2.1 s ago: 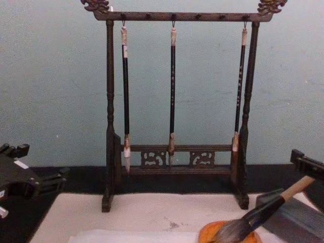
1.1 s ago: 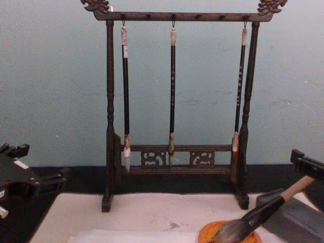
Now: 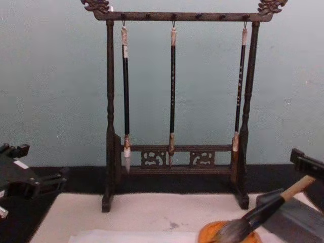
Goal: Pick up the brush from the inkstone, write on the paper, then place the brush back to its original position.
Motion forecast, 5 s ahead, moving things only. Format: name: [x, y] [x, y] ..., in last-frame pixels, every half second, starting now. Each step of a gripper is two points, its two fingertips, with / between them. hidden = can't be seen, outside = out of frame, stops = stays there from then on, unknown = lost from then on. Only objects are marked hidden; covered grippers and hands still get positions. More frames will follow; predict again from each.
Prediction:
right gripper: [295, 155]/[323, 138] [310, 145]/[323, 131] outside outside [323, 180]/[319, 156] [323, 176]/[304, 153] [323, 170]/[299, 148] [323, 168]/[295, 146] [323, 170]/[296, 149] [317, 169]/[300, 156] [308, 164]/[302, 159]

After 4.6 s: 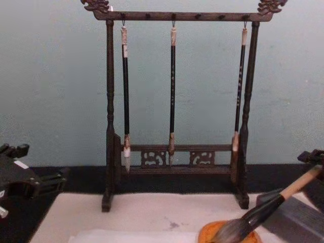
large calligraphy brush with wooden handle: [266, 209] [266, 208] [266, 196] [262, 170] [240, 144] [222, 164] [204, 183] [200, 192] [205, 193] [211, 195] [203, 188]
right gripper: [315, 169]/[300, 157] [307, 162]/[301, 157] [302, 147]/[297, 141] [290, 106]/[286, 101] [252, 65]/[249, 62] [220, 84]/[219, 81] [188, 102]/[189, 99] [179, 111]/[181, 109] [184, 115]/[188, 112] [190, 118]/[195, 115] [182, 110]/[187, 107]

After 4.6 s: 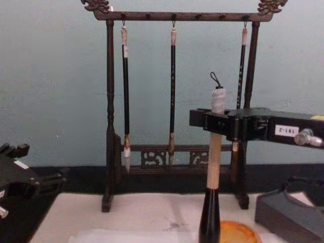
large calligraphy brush with wooden handle: [212, 195] [200, 187] [188, 178] [179, 190] [190, 195] [200, 191] [202, 184] [201, 159] [224, 143] [255, 151] [273, 171]
right gripper: [191, 119]/[196, 116] [180, 108]/[185, 105] [169, 96]/[175, 94] [158, 108]/[164, 105] [168, 118]/[174, 115] [180, 117]/[185, 114] [183, 109]/[189, 106] [194, 78]/[199, 77] [237, 59]/[241, 61] [285, 74]/[287, 81] [308, 101]/[309, 109]

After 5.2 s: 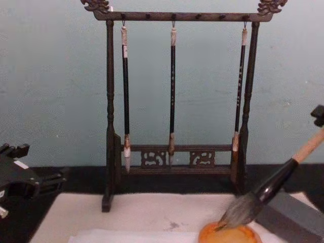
large calligraphy brush with wooden handle: [279, 178] [282, 192] [278, 195] [273, 198] [270, 203] [269, 205] stops
right gripper: [315, 111]/[316, 119] [318, 131]/[319, 140] [314, 139]/[315, 147] [310, 146]/[312, 154] [308, 152]/[310, 159] [307, 155]/[309, 162] [307, 157]/[309, 163] [308, 158]/[308, 161] [323, 170]/[303, 152] [323, 167]/[300, 144] [323, 166]/[306, 146]

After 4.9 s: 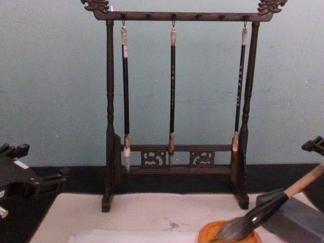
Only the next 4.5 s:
right gripper: [323, 166]/[304, 146] [323, 167]/[313, 146] [318, 166]/[321, 145] [309, 171]/[323, 152] [307, 178]/[323, 159] stops

